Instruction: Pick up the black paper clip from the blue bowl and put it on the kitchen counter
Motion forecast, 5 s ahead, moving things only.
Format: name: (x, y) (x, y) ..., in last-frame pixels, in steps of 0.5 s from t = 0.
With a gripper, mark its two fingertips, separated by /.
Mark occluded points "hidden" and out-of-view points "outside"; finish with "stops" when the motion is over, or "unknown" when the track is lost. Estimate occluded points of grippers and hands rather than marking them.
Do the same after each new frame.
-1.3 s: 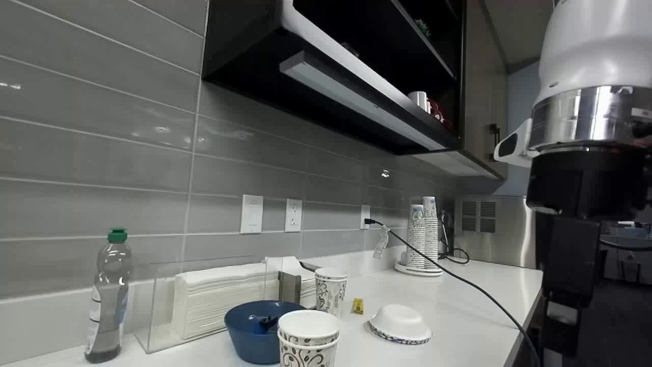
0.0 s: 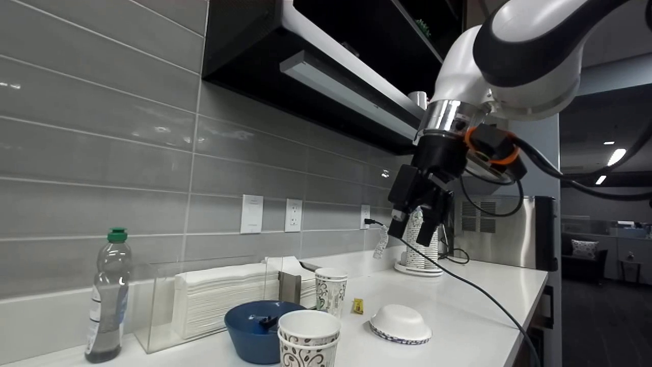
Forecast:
gripper: (421, 244)/(395, 237) (409, 241)/(378, 230) (362, 247)/(328, 236) (328, 290)/(289, 291) (311, 292)/(275, 298) (307, 293)/(272, 299) (289, 309)/(254, 319) (275, 310)/(240, 325) (272, 300)/(237, 314) (272, 303)/(236, 318) (280, 299)/(247, 312)

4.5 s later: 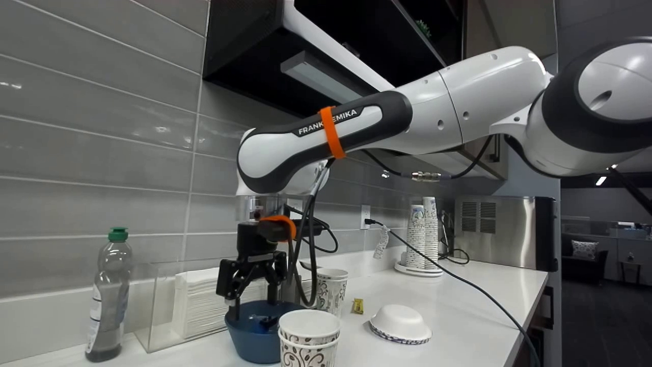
black binder clip: (268, 322) (268, 322) (268, 322) (268, 322) (269, 322) (265, 313) (284, 280) (303, 287) (315, 299) (344, 299) (372, 313)
gripper: (272, 303)/(236, 318) (281, 300)/(247, 312) (286, 310)/(257, 322) (286, 317)/(261, 328) (280, 322)/(266, 329) (275, 315)/(261, 321) (290, 278)/(275, 280) (310, 290)/(295, 290) (323, 306)/(308, 303) (351, 304)/(336, 303) (379, 313)/(364, 312)

